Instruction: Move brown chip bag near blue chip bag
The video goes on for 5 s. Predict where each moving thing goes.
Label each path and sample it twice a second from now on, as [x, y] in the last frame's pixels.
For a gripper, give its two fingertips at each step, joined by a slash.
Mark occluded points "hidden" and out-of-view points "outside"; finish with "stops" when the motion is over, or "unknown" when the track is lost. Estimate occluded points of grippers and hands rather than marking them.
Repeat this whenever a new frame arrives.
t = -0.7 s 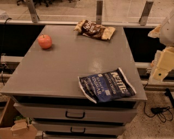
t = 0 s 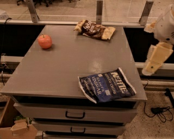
brown chip bag: [95, 30] [95, 30] [95, 30] [95, 30] [95, 30] [94, 30] [94, 30] [93, 30] [91, 31] [88, 31] [89, 37]
robot gripper: [146, 73]/[145, 30] [132, 60]/[136, 20] [119, 47]/[127, 11] [110, 44]/[121, 12] [102, 41]/[115, 13] [97, 39]/[110, 17] [92, 37]/[105, 21] [94, 36]/[102, 25] [95, 33]/[100, 27] [94, 30]/[97, 27] [96, 35]/[99, 31]

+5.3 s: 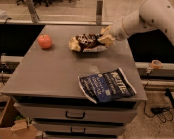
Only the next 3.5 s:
brown chip bag: [91, 43] [97, 49] [100, 54] [101, 55] stops
robot gripper: [98, 40]/[102, 36] [105, 47]/[108, 42] [110, 51]/[111, 46] [114, 55]/[112, 45] [120, 64]/[110, 38] [124, 64]/[113, 32] [136, 51]/[141, 16] [148, 40]/[167, 2]

